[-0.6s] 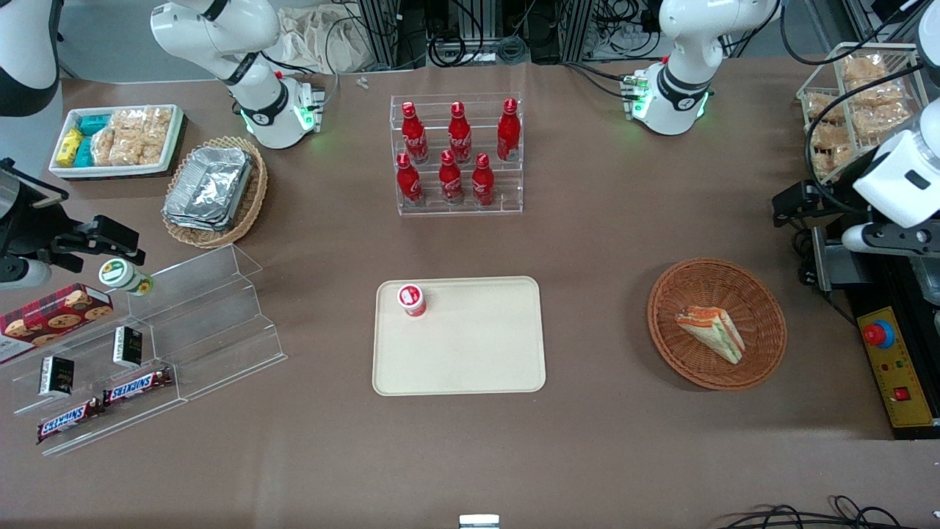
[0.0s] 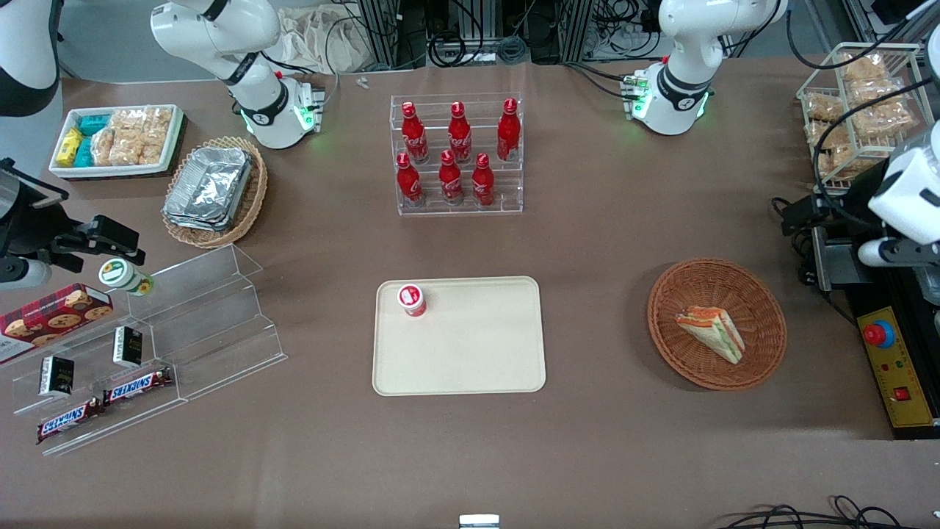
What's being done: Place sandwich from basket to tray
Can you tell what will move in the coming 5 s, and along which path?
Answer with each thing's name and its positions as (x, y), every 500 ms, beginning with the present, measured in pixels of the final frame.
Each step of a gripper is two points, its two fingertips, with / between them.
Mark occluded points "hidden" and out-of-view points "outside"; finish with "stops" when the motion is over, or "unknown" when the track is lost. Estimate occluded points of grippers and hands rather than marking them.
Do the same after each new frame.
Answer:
wrapped triangular sandwich: (712, 332) (712, 332) (712, 332) (712, 332) (712, 332) (712, 332) (715, 298) (639, 280) (567, 308) (518, 339) (514, 339)
gripper: (783, 233)/(841, 232) (744, 292)/(786, 276) (726, 329)/(751, 300) (710, 334)/(733, 306) (702, 333)/(723, 308) (707, 329)/(714, 319) (717, 296)/(723, 289) (638, 261)/(647, 256) (528, 292)/(537, 291) (510, 323)/(518, 323) (506, 323)/(520, 324)

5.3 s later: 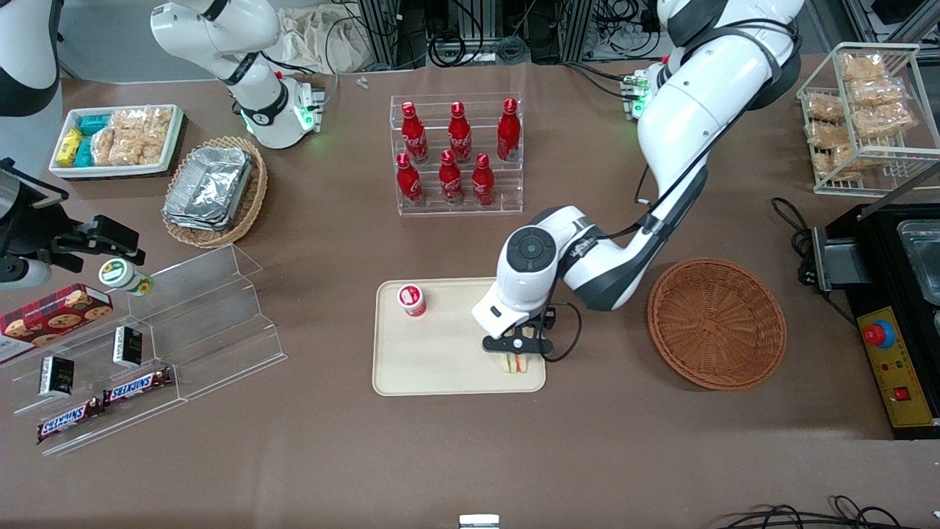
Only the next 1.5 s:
gripper: (498, 329)/(530, 331) (575, 342)/(624, 331) (693, 296)/(747, 291) (715, 270)/(769, 271)

